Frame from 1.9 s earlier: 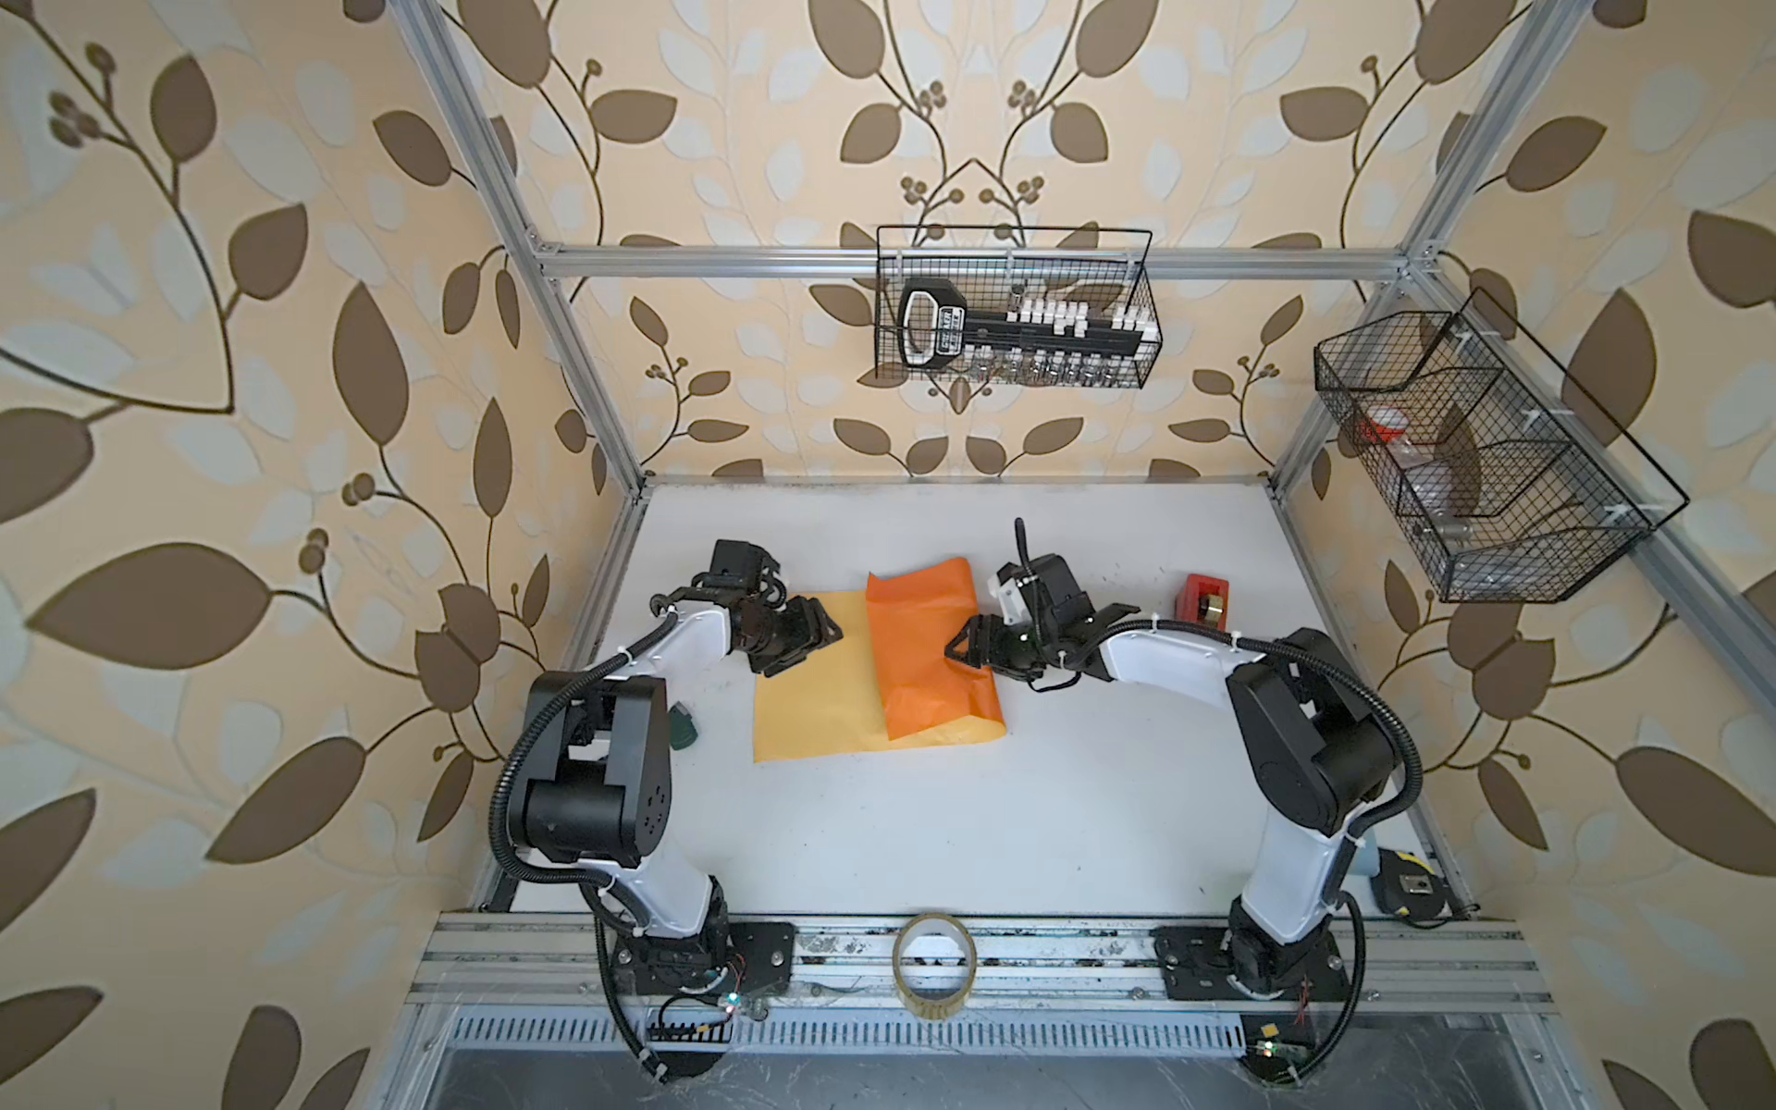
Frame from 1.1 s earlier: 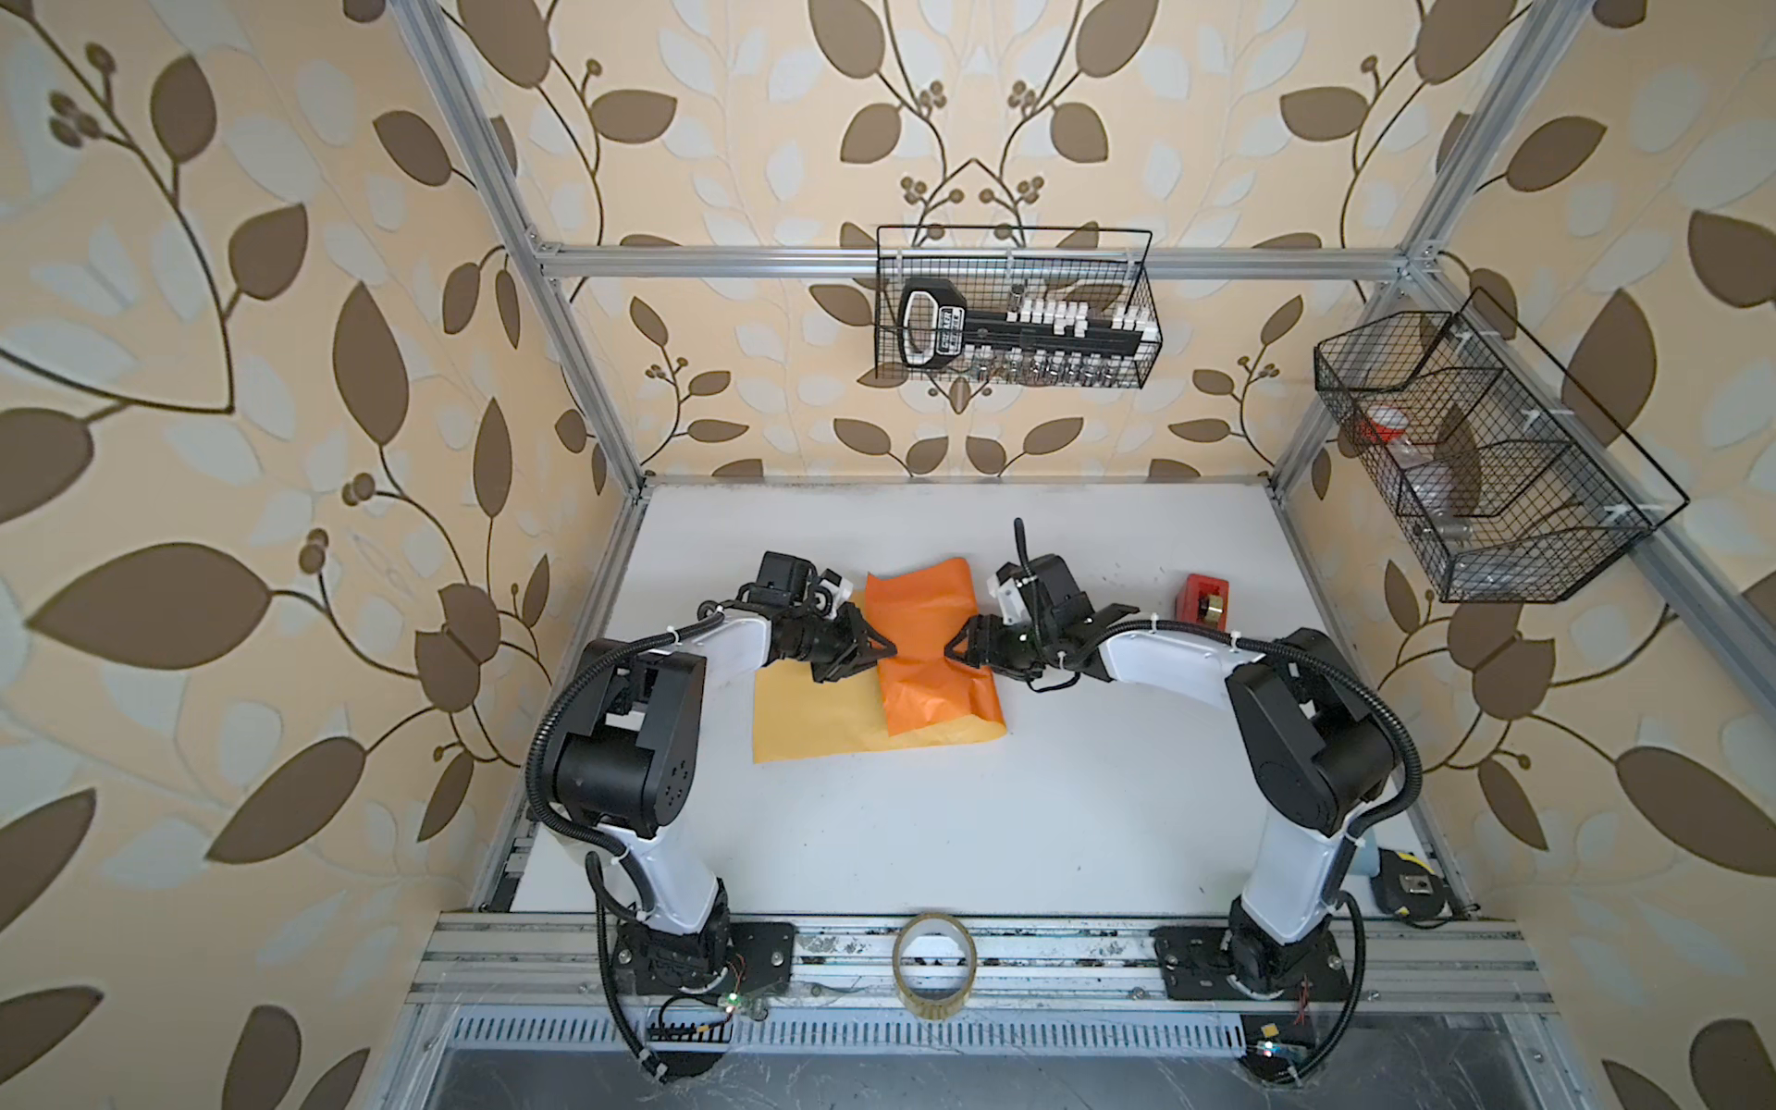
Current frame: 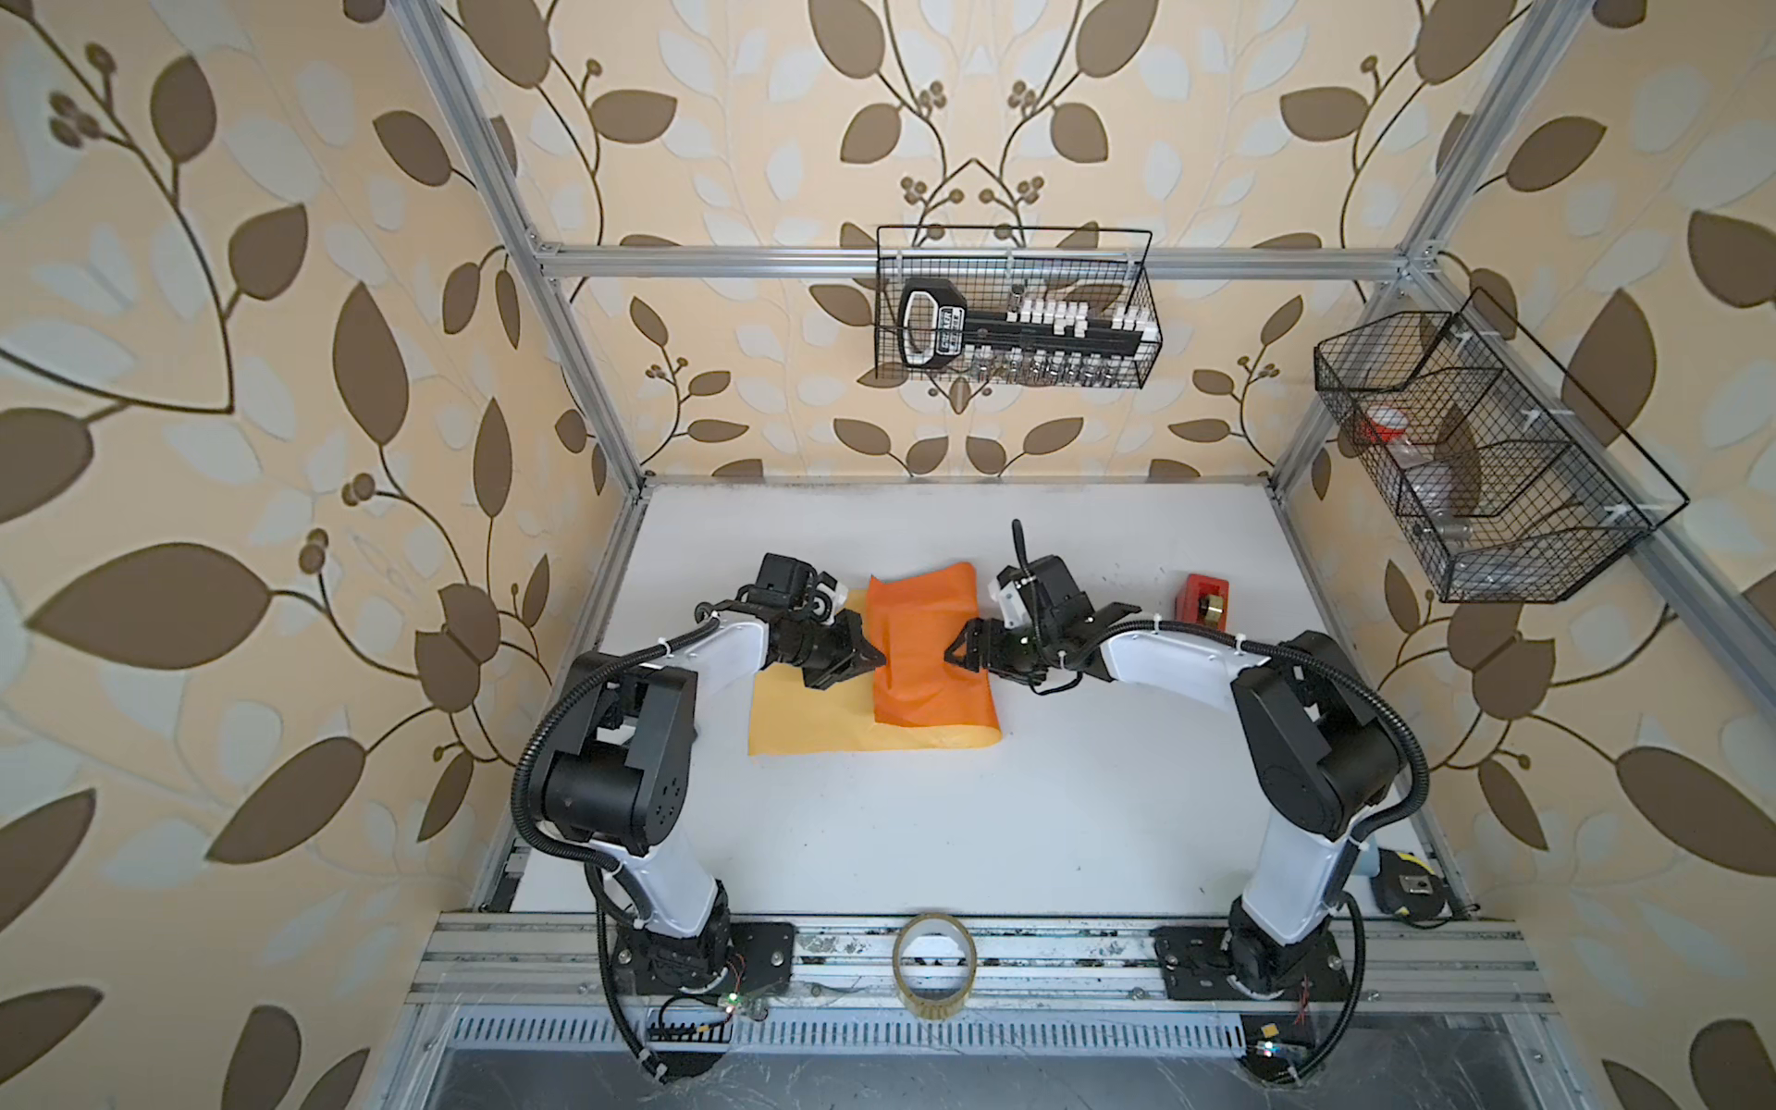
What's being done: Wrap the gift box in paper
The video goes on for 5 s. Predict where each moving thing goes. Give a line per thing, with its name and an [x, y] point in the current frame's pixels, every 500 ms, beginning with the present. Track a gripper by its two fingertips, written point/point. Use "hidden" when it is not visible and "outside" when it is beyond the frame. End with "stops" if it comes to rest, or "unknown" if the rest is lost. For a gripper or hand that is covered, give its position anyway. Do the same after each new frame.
left gripper: [882, 663]/[888, 658] [891, 666]/[896, 660] [902, 666]/[907, 660] [920, 674]/[926, 668] [921, 674]/[927, 669] [885, 694]/[913, 680] [797, 666]/[839, 647] [795, 663]/[835, 648] [793, 657]/[831, 638] [798, 627]/[826, 615] [804, 626]/[837, 611]
right gripper: [943, 655]/[974, 669] [946, 652]/[974, 663] [952, 658]/[980, 669] [978, 671]/[1006, 684] [969, 666]/[1000, 678] stops

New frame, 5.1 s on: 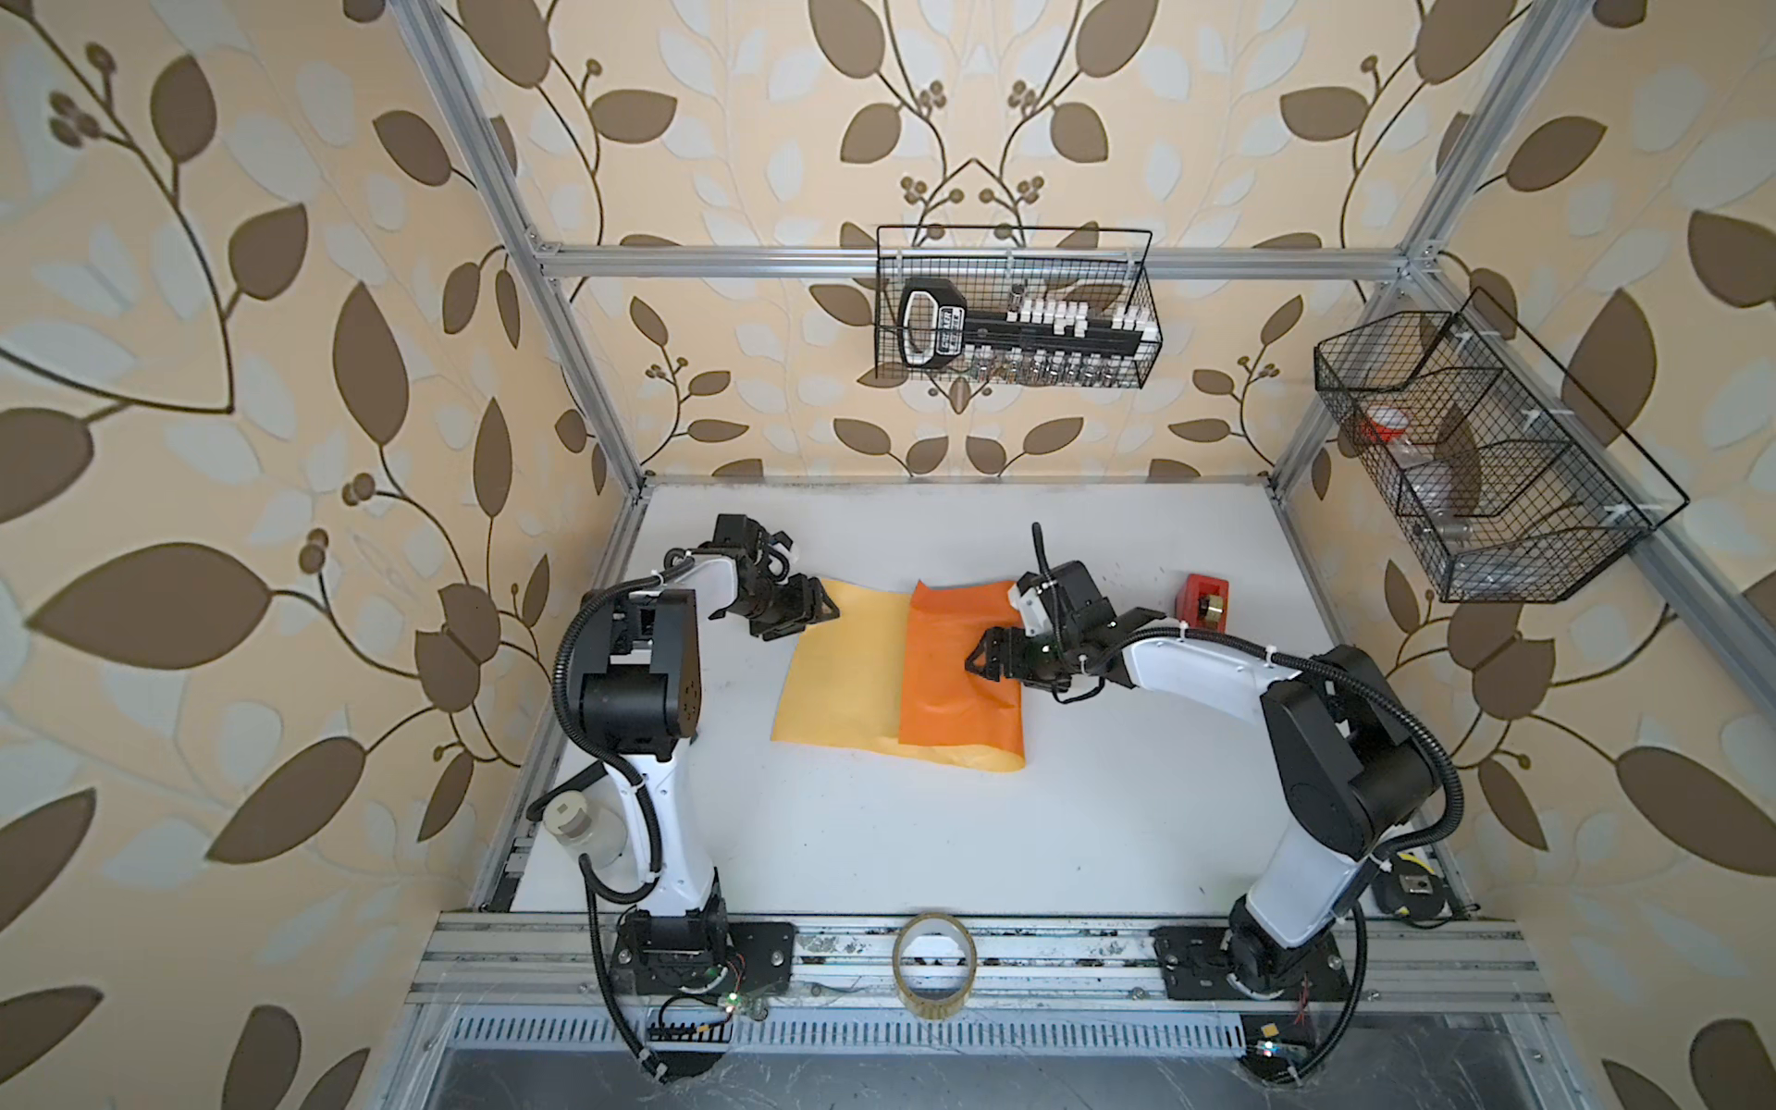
orange and yellow wrapping paper: [905, 672] [907, 673] [907, 666] [907, 665] [915, 663] [938, 665] [956, 668] [960, 666] [966, 667] stops
left gripper: [805, 630]/[841, 613] [815, 662]/[845, 648] [810, 671]/[840, 660] [811, 644]/[832, 635] [825, 633]/[832, 627] [871, 625]/[877, 620] [929, 629]/[934, 624] [962, 633]/[967, 627] [979, 636]/[985, 630] stops
right gripper: [966, 663]/[996, 680] [966, 663]/[996, 680] [966, 663]/[996, 680] [966, 663]/[996, 680] [966, 663]/[996, 680] [966, 663]/[996, 680] [966, 663]/[996, 680] [966, 663]/[996, 680] [967, 667]/[996, 683] [981, 673]/[1009, 690] [1012, 676]/[1042, 693]

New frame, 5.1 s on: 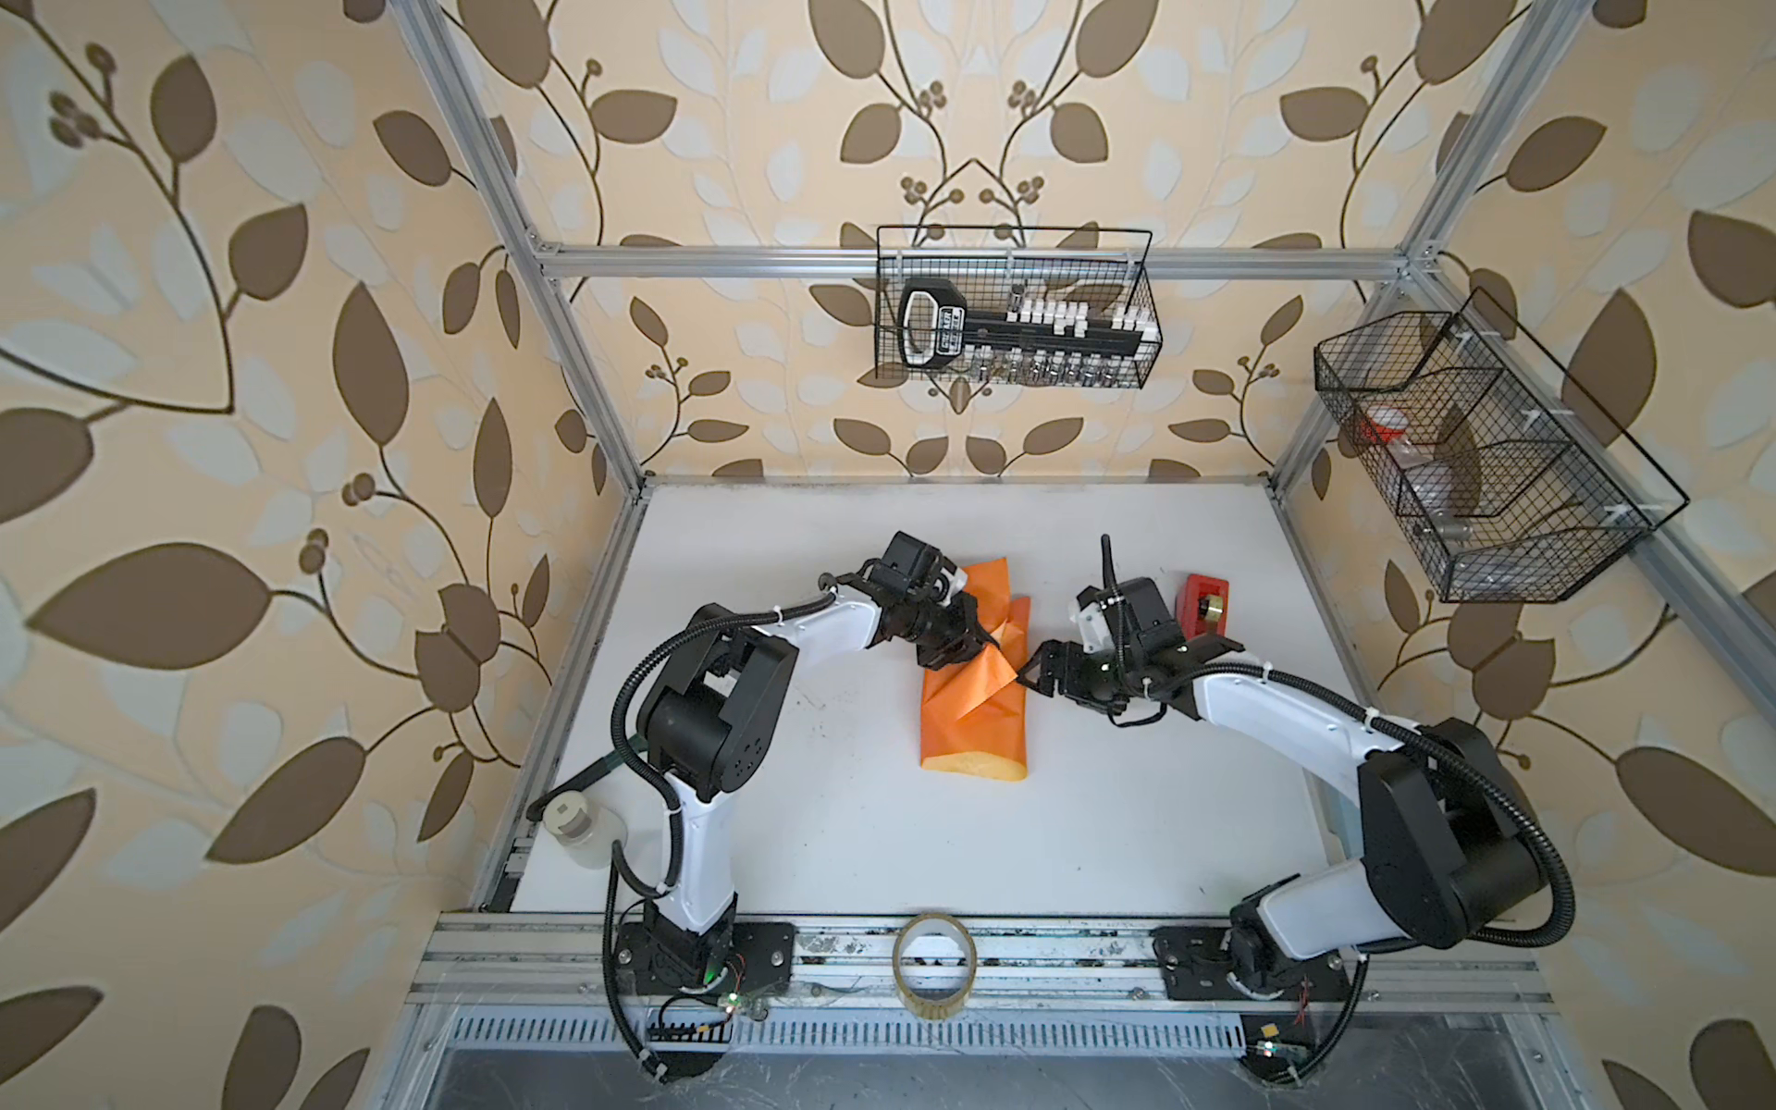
left gripper: [985, 644]/[991, 638] [985, 644]/[991, 638] [999, 644]/[1005, 638] [1005, 649]/[1010, 644] [1005, 660]/[1010, 655] [1015, 663]/[1020, 656] [1025, 665]/[1031, 657] [1025, 668]/[1035, 658] [1017, 665]/[1036, 651] [1010, 630]/[1041, 616] [894, 672]/[946, 647]
right gripper: [1018, 677]/[1049, 694] [1010, 674]/[1027, 688] [1005, 674]/[1018, 685] [1005, 674]/[1016, 685] [1007, 674]/[1016, 685] [1014, 674]/[1025, 685] [1021, 674]/[1034, 685] [1022, 676]/[1034, 687] [1018, 677]/[1029, 688] [1018, 677]/[1027, 685] [1007, 669]/[1016, 680]

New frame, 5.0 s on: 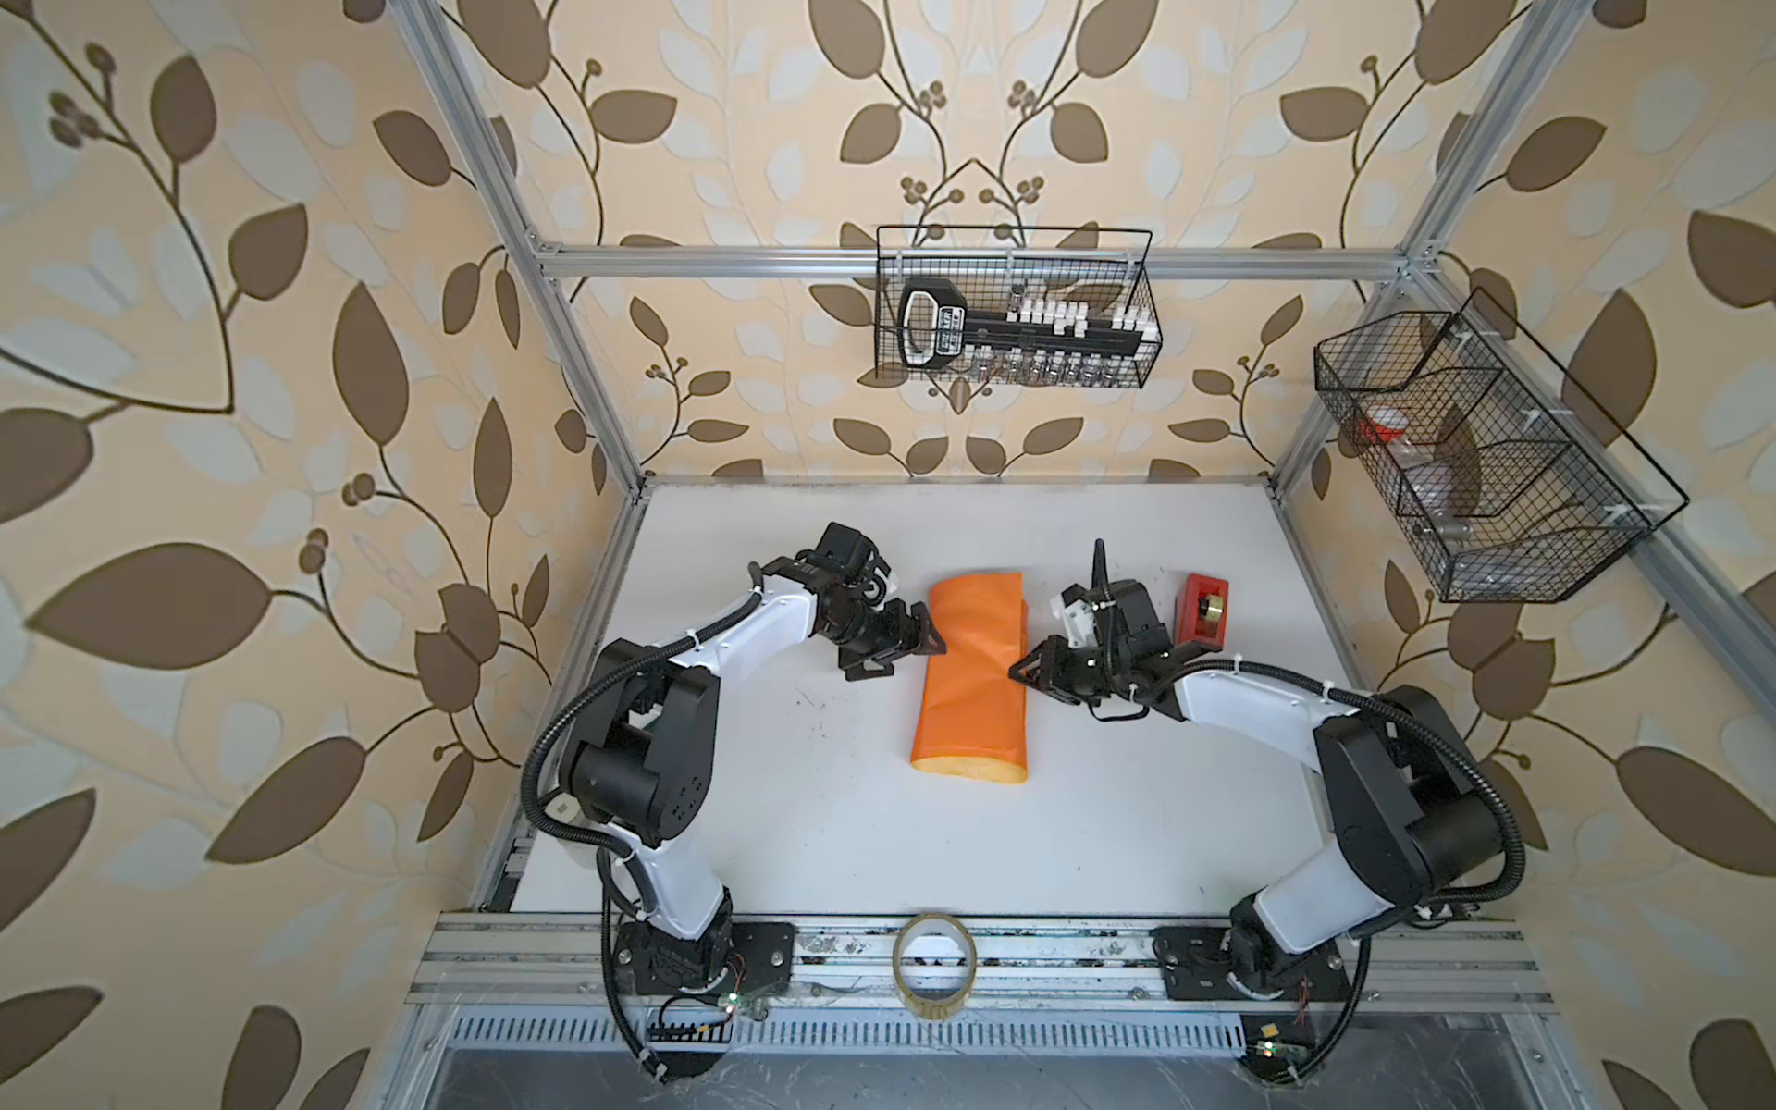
red tape dispenser: [1199, 619] [1199, 619] [1199, 619] [1200, 622] [1201, 627] [1202, 630] [1200, 630] [1146, 637] [1100, 644] stops
left gripper: [894, 672]/[946, 647] [917, 685]/[965, 672] [902, 677]/[955, 669] [895, 672]/[948, 668] [898, 672]/[947, 670] stops
right gripper: [1007, 669]/[1016, 680] [1000, 669]/[1009, 677] [986, 677]/[994, 687] [1023, 668]/[1031, 680] [1100, 642]/[1108, 657] [1160, 631]/[1184, 658] [1170, 649]/[1213, 673] [1118, 671]/[1161, 686] [1081, 658]/[1112, 676] [1110, 634]/[1128, 651] [1113, 639]/[1125, 655]

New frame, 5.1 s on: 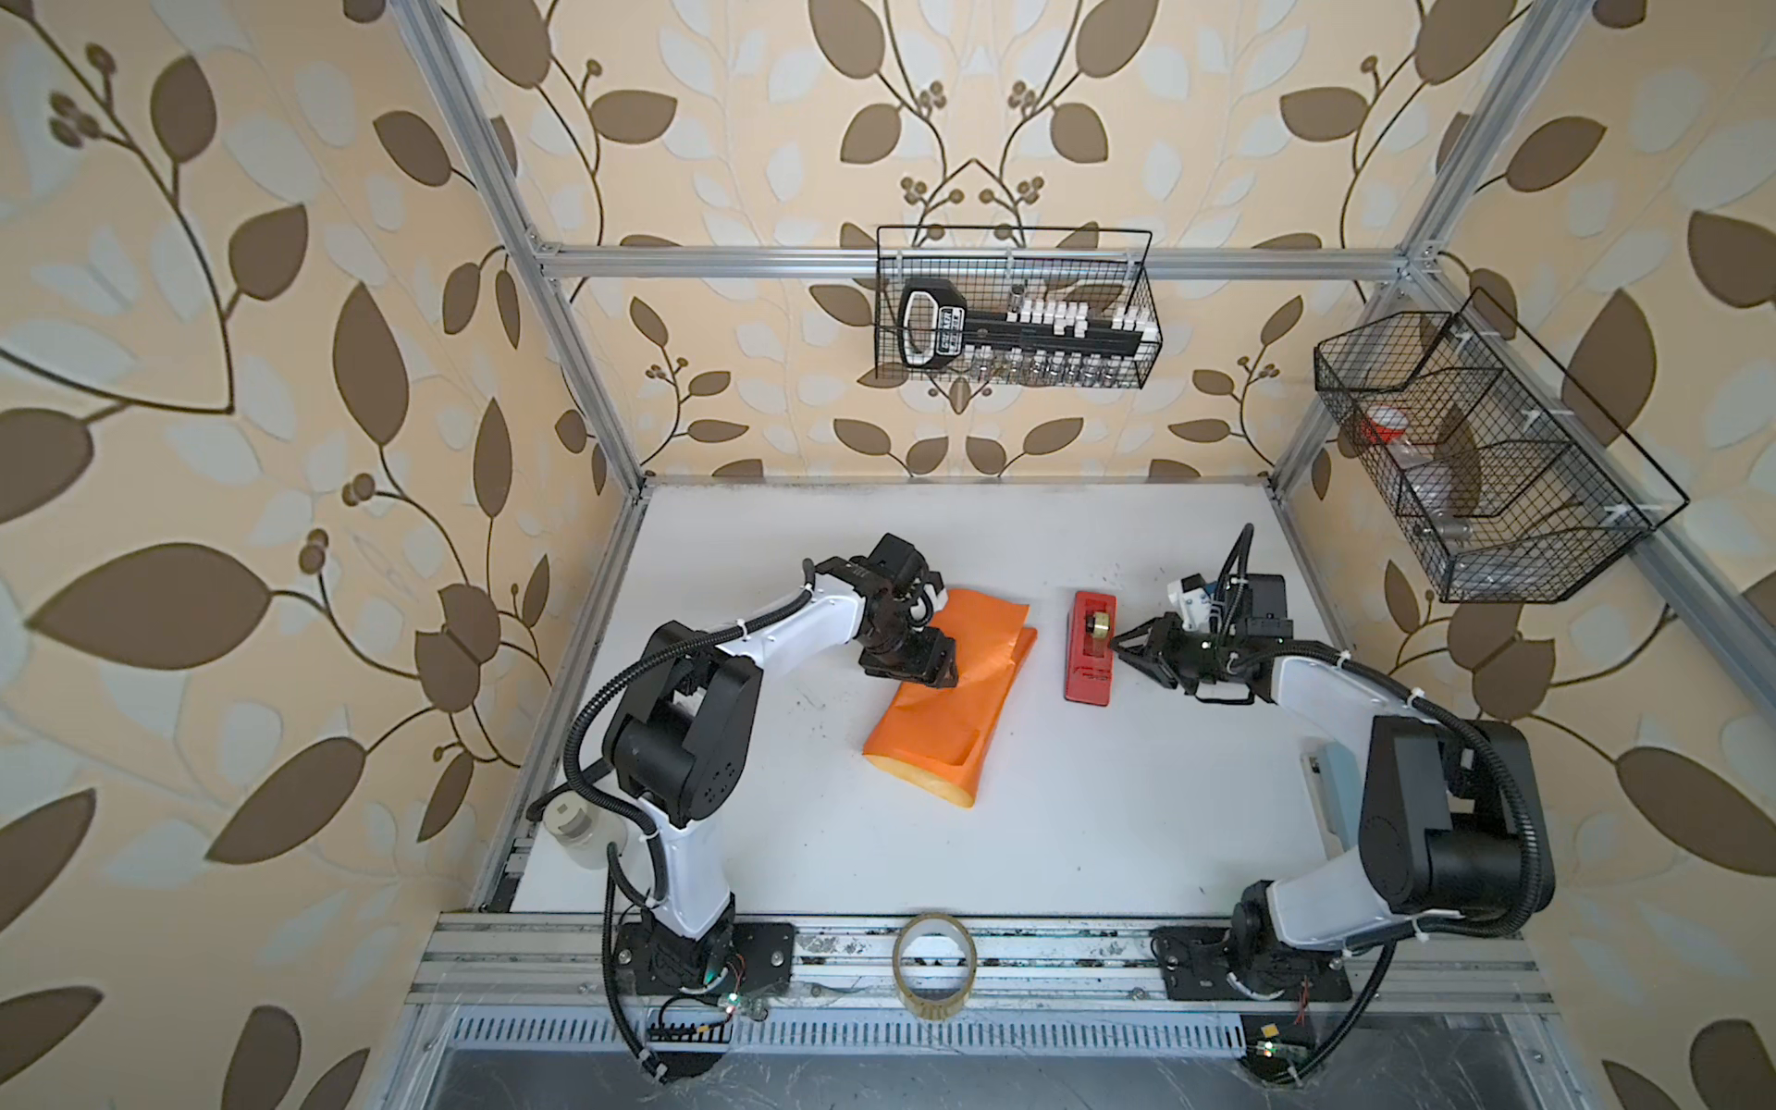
right gripper: [1110, 641]/[1121, 658] [1107, 647]/[1116, 660] [1099, 641]/[1110, 658] [1091, 635]/[1104, 655] [1084, 645]/[1096, 659] [1082, 649]/[1092, 660] [1081, 634]/[1089, 644] [1085, 610]/[1091, 619] stops

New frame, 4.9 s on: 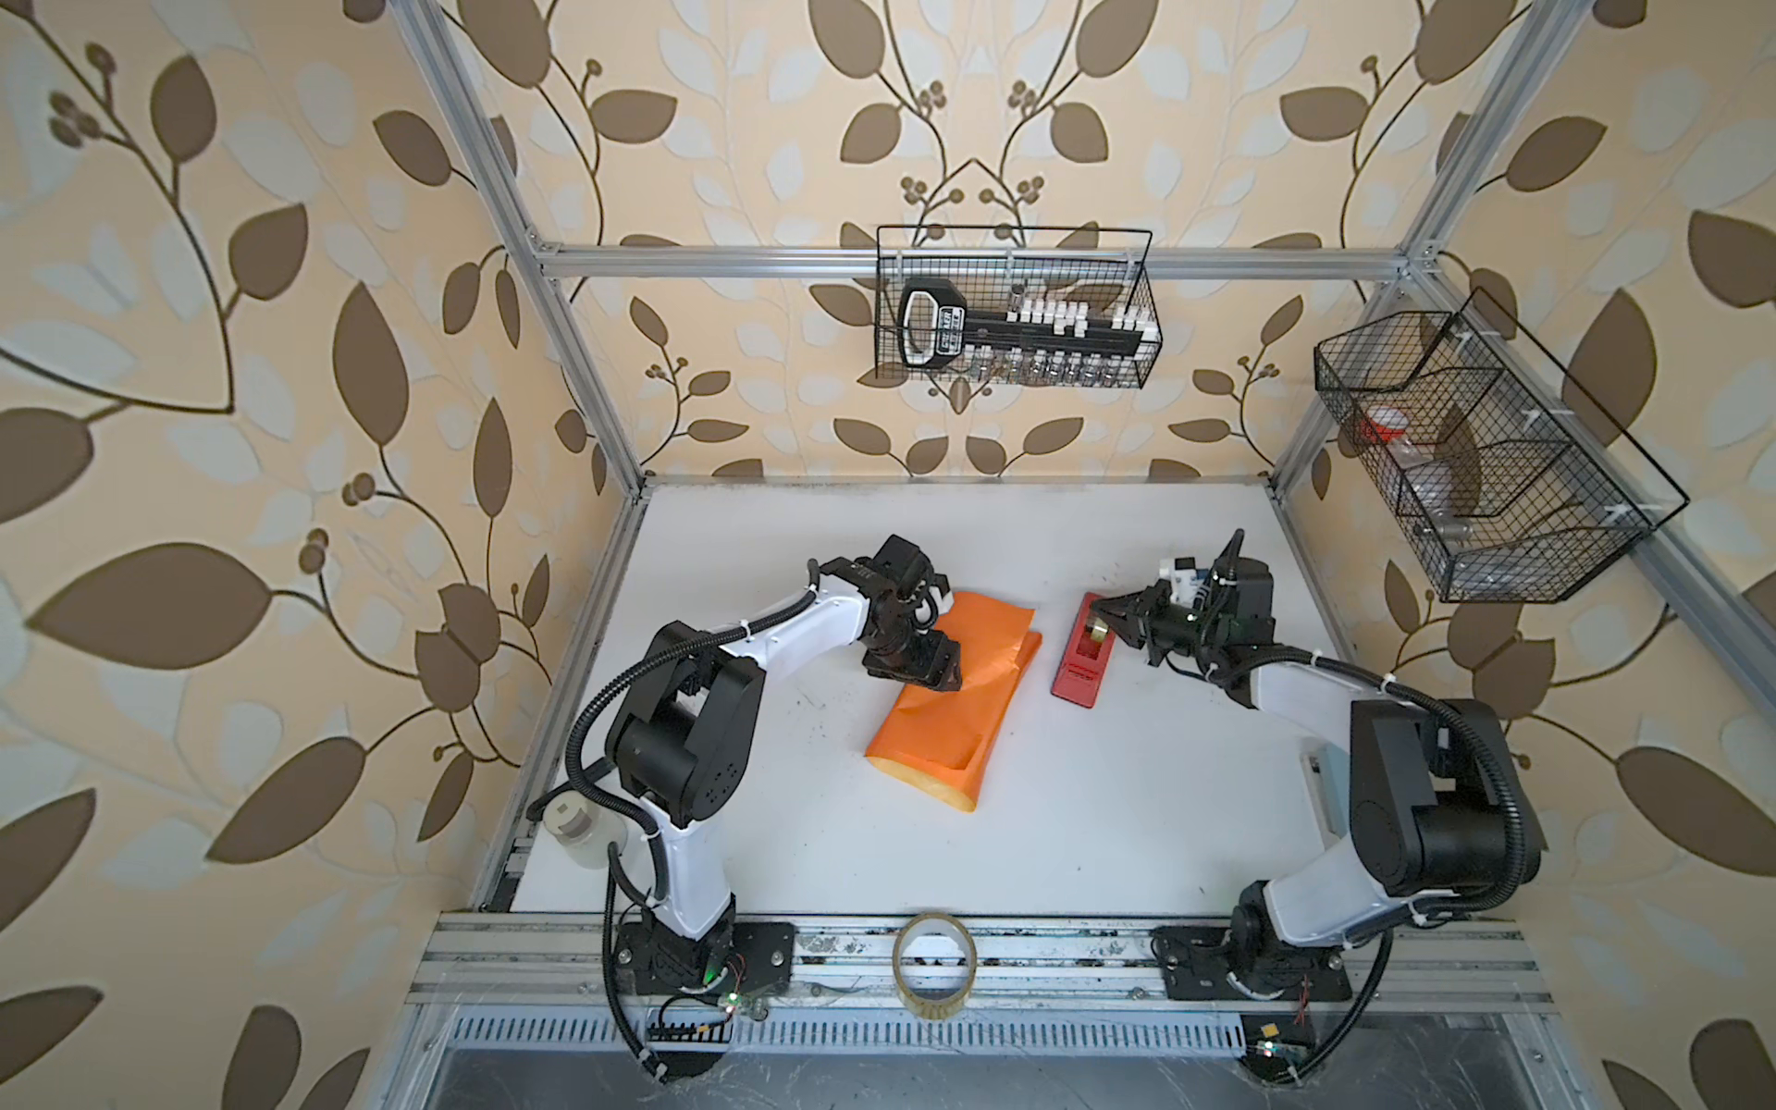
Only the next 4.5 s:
right gripper: [1088, 602]/[1093, 610] [1080, 626]/[1085, 634] [1077, 649]/[1082, 657] [1079, 655]/[1085, 663] [1092, 605]/[1097, 613] [1092, 594]/[1097, 602] [1075, 626]/[1080, 635] [1063, 667]/[1068, 676] [1052, 710]/[1057, 719] [1052, 716]/[1057, 724]

